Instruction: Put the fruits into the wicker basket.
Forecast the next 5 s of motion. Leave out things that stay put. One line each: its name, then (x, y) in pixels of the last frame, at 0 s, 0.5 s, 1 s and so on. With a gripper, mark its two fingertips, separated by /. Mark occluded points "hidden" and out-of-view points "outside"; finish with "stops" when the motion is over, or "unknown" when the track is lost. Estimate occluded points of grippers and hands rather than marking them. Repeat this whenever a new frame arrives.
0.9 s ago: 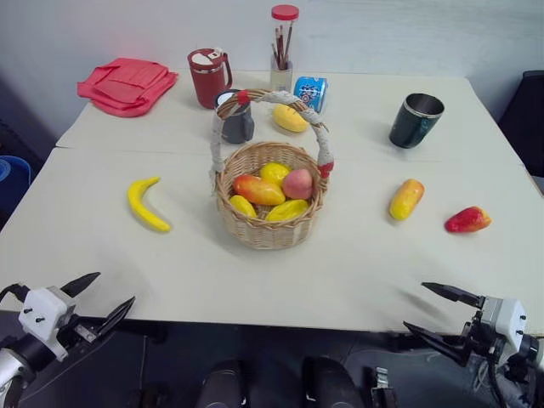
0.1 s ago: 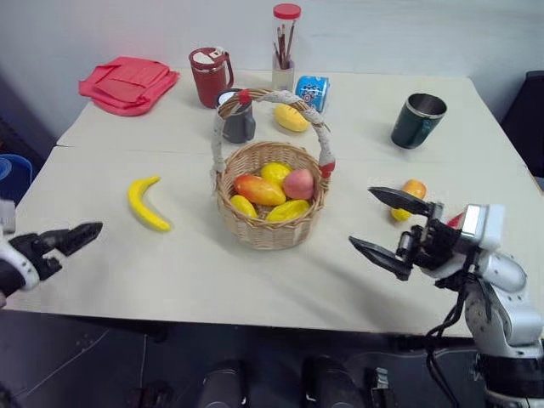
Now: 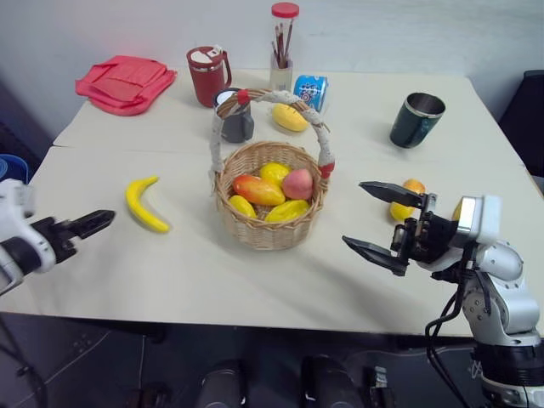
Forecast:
yellow banana: (144, 204) (183, 184) (222, 165) (270, 161) (269, 186) (267, 196) (260, 196) stops
yellow-red mango: (407, 199) (409, 200) (412, 201) (406, 199) (401, 197) (398, 195) (396, 195) (353, 194) (257, 184) stops
red fruit with yellow end: (468, 220) (470, 222) (472, 223) (467, 220) (463, 217) (459, 214) (451, 211) (445, 207) stops
wicker basket: (271, 183) (274, 182) (278, 181) (270, 183) (265, 183) (261, 183) (254, 183) (248, 183) stops
left gripper: (113, 211)/(116, 215) (154, 191)/(158, 199) (195, 171)/(200, 183) (232, 165)/(244, 181) (179, 190)/(192, 222) (159, 194)/(172, 237) (160, 205)/(176, 251) (137, 206)/(155, 252) (113, 211)/(128, 251) (135, 216)/(145, 260) (157, 221)/(162, 269)
right gripper: (359, 184)/(342, 237) (370, 194)/(352, 241) (381, 204)/(362, 246) (401, 221)/(378, 256) (469, 265)/(432, 285) (463, 221)/(423, 230) (407, 184)/(386, 190) (344, 181)/(333, 192) (249, 167)/(234, 191) (343, 201)/(317, 219) (437, 236)/(400, 247)

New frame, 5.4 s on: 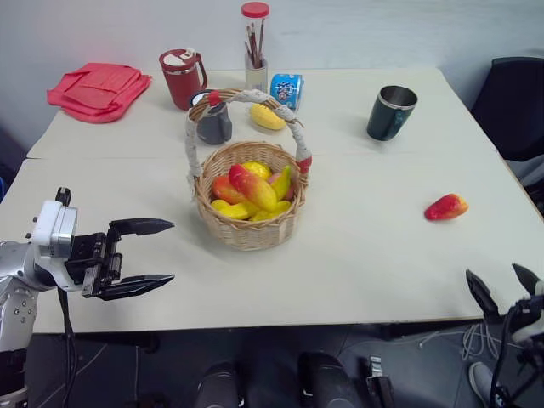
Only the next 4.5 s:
yellow banana: (258, 199) (257, 198) (252, 199) (265, 197) (265, 197) (257, 198) (257, 199) (306, 209) (388, 192) (387, 194)
yellow-red mango: (252, 187) (252, 189) (246, 190) (257, 189) (257, 189) (250, 189) (250, 189) (286, 184) (394, 164) (394, 163)
red fruit with yellow end: (447, 207) (446, 207) (420, 188) (241, 176) (230, 187) (218, 193) (218, 194) (257, 193) (354, 161) (354, 165)
wicker basket: (250, 183) (249, 183) (243, 184) (257, 183) (257, 183) (248, 183) (248, 183) (296, 188) (390, 167) (393, 167)
left gripper: (174, 224)/(175, 276) (174, 226)/(178, 278) (165, 221)/(176, 271) (152, 210)/(172, 253) (147, 211)/(169, 253) (145, 212)/(168, 255) (149, 208)/(171, 252) (164, 211)/(183, 252) (182, 193)/(194, 234) (177, 211)/(190, 248)
right gripper: (513, 263)/(467, 269) (464, 212)/(436, 219) (413, 173)/(398, 184) (241, 156)/(218, 172) (269, 187)/(260, 219) (318, 164)/(310, 196) (293, 156)/(288, 173) (338, 173)/(335, 180) (436, 167)/(428, 172) (462, 170)/(428, 196)

